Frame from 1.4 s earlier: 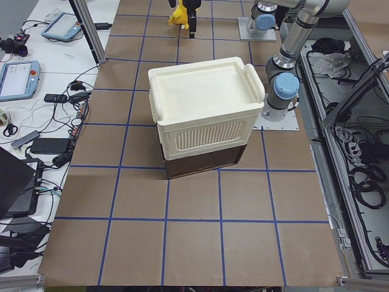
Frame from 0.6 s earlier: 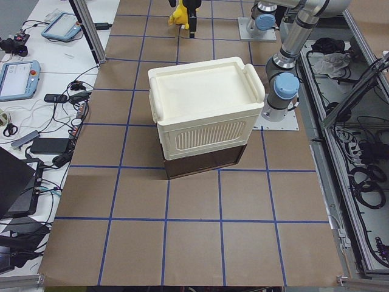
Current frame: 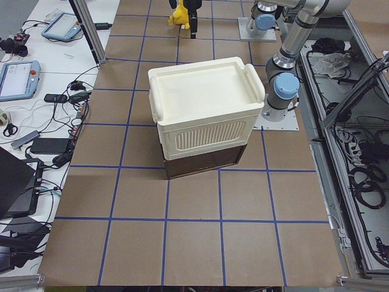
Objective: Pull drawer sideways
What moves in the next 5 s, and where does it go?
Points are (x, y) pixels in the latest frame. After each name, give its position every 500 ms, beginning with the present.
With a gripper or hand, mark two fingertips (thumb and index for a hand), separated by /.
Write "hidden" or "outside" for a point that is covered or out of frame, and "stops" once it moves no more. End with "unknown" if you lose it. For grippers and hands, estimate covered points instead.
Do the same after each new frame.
robot's left gripper: (193, 39)/(191, 27) (194, 41)/(192, 29) (192, 51)/(191, 43) (195, 74)/(195, 71) (193, 88)/(197, 90) (186, 93)/(192, 99) (186, 96)/(191, 103) (187, 98)/(191, 105) (189, 102)/(192, 108) (190, 106)/(192, 110) (189, 106)/(190, 108)

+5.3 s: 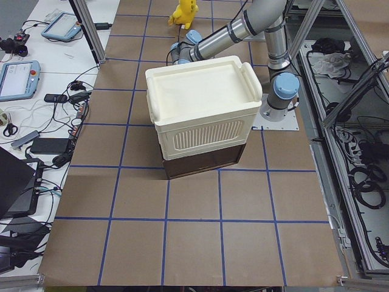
thin rod with green tip: hidden hidden hidden hidden hidden hidden hidden hidden hidden (320, 35) (328, 60)
human hand: outside outside outside outside outside outside outside outside outside (337, 8)/(335, 10) (345, 39)/(343, 43)
robot's left gripper: (187, 104)/(188, 106) (186, 101)/(187, 103) (186, 98)/(187, 99) (186, 93)/(187, 95) (185, 92)/(186, 94) (185, 91)/(186, 93) (185, 89)/(186, 91) (185, 88)/(186, 90) (184, 82)/(186, 88) (183, 68)/(184, 67) (188, 45)/(187, 39)

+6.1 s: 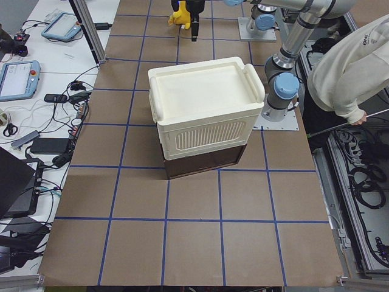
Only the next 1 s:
robot's left gripper: (194, 42)/(193, 29) (187, 41)/(186, 28) (185, 41)/(184, 29)

